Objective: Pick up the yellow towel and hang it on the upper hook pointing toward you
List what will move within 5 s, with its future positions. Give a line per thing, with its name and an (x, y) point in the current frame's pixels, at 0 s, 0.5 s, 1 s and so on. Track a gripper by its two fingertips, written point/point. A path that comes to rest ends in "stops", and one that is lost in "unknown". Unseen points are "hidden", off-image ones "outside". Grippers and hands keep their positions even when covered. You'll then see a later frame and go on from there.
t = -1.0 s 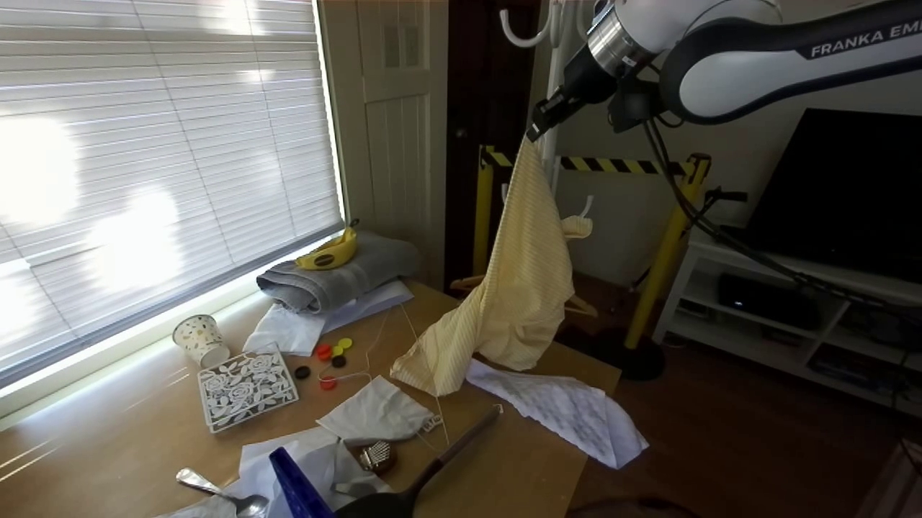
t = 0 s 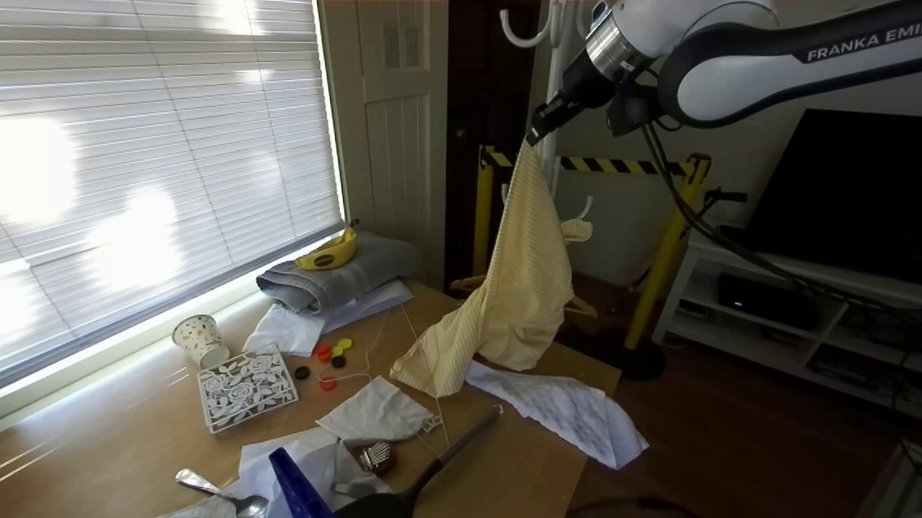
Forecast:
yellow towel: (510, 289) (529, 264) (541, 248) (569, 201) (586, 186) (604, 174) (648, 194) (693, 214) (674, 210) (635, 201) (608, 191)
red plastic disc: (329, 383) (334, 387) (346, 391) stops
gripper: (530, 140)/(530, 140) (582, 74)/(581, 74) (590, 56)/(589, 56) outside outside outside outside (742, 12)/(741, 12) (725, 15)/(724, 15) (684, 11)/(683, 10) outside

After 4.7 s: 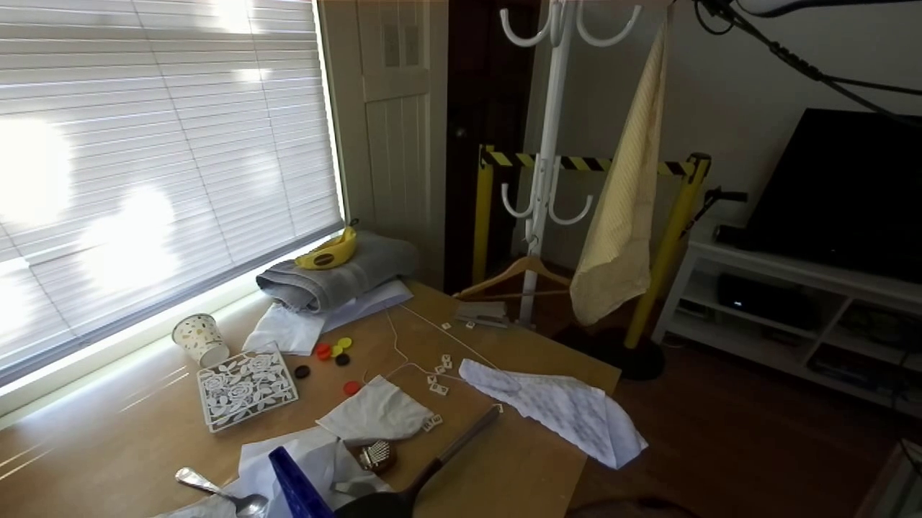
yellow towel: (624, 199) (600, 187) (576, 176) (556, 176) (570, 183) (573, 183) (558, 177) (572, 178) (569, 160) (551, 133) (542, 114)
white coat rack: (547, 158) (547, 158) (547, 158) (535, 158) (547, 158) (538, 158) (532, 158) (541, 158) (537, 158) (524, 158) (519, 158)
gripper: outside outside outside (570, 0)/outside (596, 24)/(595, 24) (572, 77)/(571, 77) (567, 91)/(566, 91) (585, 96)/(585, 96) (578, 107)/(578, 107) (553, 172)/(552, 172) (560, 213)/(560, 213)

